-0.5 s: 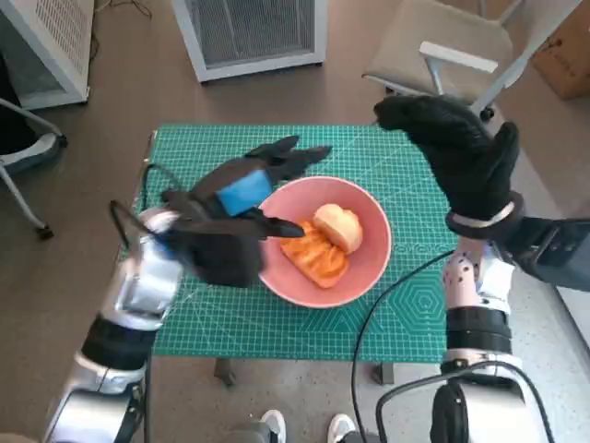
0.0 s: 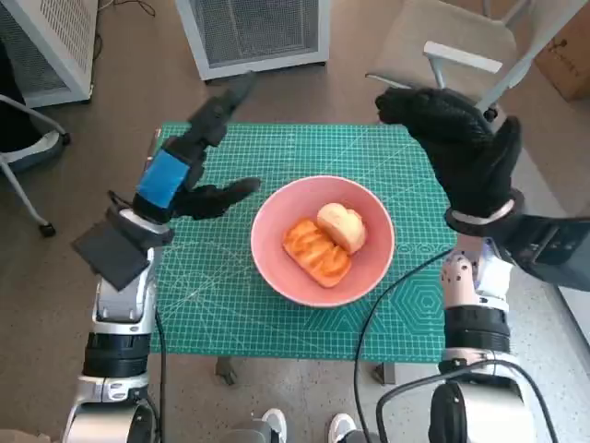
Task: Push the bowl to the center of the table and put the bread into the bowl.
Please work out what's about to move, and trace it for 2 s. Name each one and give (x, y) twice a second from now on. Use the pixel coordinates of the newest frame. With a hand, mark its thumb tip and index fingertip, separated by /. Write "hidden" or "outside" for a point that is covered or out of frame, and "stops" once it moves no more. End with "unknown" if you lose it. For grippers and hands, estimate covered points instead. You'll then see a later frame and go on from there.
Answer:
hand on the left: (257, 184)/(252, 76) (211, 172)/(206, 74) (208, 174)/(204, 75) (205, 177)/(203, 76) (202, 179)/(202, 78)
hand on the right: (513, 120)/(379, 102) (516, 110)/(386, 86) (518, 108)/(389, 84) (521, 107)/(391, 82) (523, 105)/(394, 79)

